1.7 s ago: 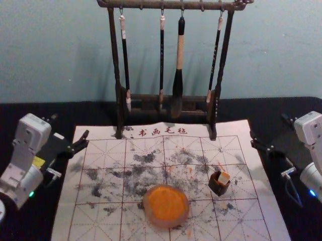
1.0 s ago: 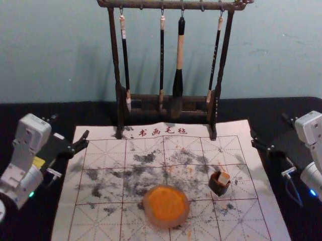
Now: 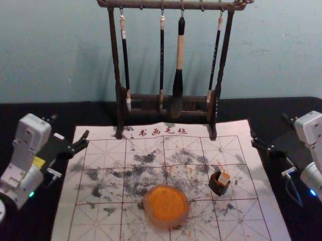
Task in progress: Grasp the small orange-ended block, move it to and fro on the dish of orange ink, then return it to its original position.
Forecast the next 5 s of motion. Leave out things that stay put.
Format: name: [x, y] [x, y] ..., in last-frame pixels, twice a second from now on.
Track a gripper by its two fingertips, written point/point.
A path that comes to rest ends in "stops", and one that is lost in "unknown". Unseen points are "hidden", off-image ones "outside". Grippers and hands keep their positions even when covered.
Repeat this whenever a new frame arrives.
robot's right gripper: [253, 131]/[283, 115] [253, 131]/[283, 115] [253, 128]/[282, 112] [245, 146]/[272, 125] [225, 176]/[247, 151] [217, 187]/[237, 163] [214, 183]/[234, 162] [214, 184]/[234, 164] [214, 185]/[234, 164] [217, 180]/[229, 168] [223, 176]/[226, 173]

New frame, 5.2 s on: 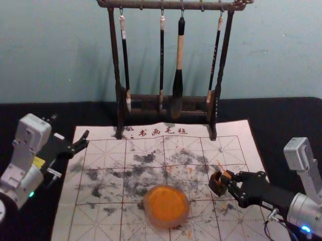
small orange-ended block: [222, 182] [222, 182] [222, 180] [223, 178] [225, 165] [211, 163] [192, 180] [180, 196] [173, 206] [169, 207] [166, 206]
robot's right gripper: [224, 176]/[226, 173] [224, 176]/[226, 173] [224, 176]/[226, 173] [225, 172]/[227, 170] [228, 158]/[231, 156] [214, 154]/[216, 151] [193, 174]/[195, 170] [180, 191]/[182, 187] [174, 201]/[175, 197] [169, 203]/[170, 199] [165, 200]/[167, 196]

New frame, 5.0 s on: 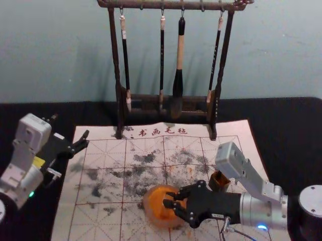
small orange-ended block: [166, 206] [168, 196] [176, 197] [177, 202] [172, 206] [167, 203] [168, 198] [174, 195] [177, 196] [177, 200] [174, 203]
robot's right gripper: [165, 200]/[167, 196] [167, 189]/[168, 186] [175, 189]/[177, 186] [176, 195]/[178, 191] [170, 201]/[172, 197] [165, 198]/[167, 194] [166, 189]/[168, 185] [173, 187]/[174, 184] [179, 190]/[180, 186] [180, 195]/[181, 192] [174, 200]/[175, 196]

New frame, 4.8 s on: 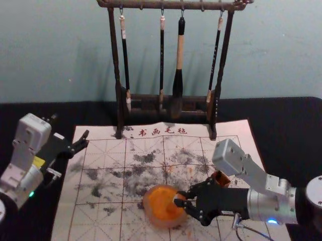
small orange-ended block: [175, 204] [172, 201] [169, 199] [166, 196] [173, 194] [177, 199] [174, 205] [169, 204] [164, 200] [170, 196] [175, 194]
robot's right gripper: [177, 199]/[178, 195] [169, 201]/[170, 197] [164, 199]/[166, 195] [168, 192]/[169, 188] [176, 188]/[178, 185] [181, 194]/[183, 190] [179, 202]/[180, 198] [170, 203]/[171, 198] [167, 197]/[168, 194] [173, 193]/[174, 189] [181, 194]/[182, 190]

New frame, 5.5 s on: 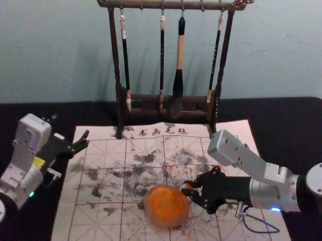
small orange-ended block: [180, 192] [202, 176] [224, 160] [228, 165] [229, 172] [226, 178] [224, 180] stops
robot's right gripper: [184, 189]/[185, 185] [198, 169]/[200, 165] [226, 158]/[228, 155] [230, 163]/[232, 160] [231, 170]/[233, 167] [229, 174]/[231, 171] [226, 176]/[228, 173] [224, 178]/[227, 175] [224, 178]/[226, 175] [224, 178]/[226, 175] [221, 181]/[227, 171]

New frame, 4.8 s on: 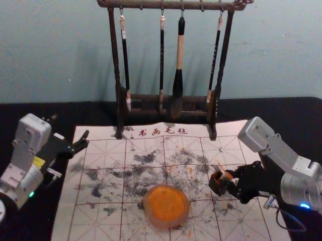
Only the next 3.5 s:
robot's right gripper: [223, 179]/[226, 174] [218, 185]/[229, 168] [215, 190]/[232, 163] [217, 161]/[239, 139] [249, 139]/[281, 125] [263, 155]/[295, 144] stops

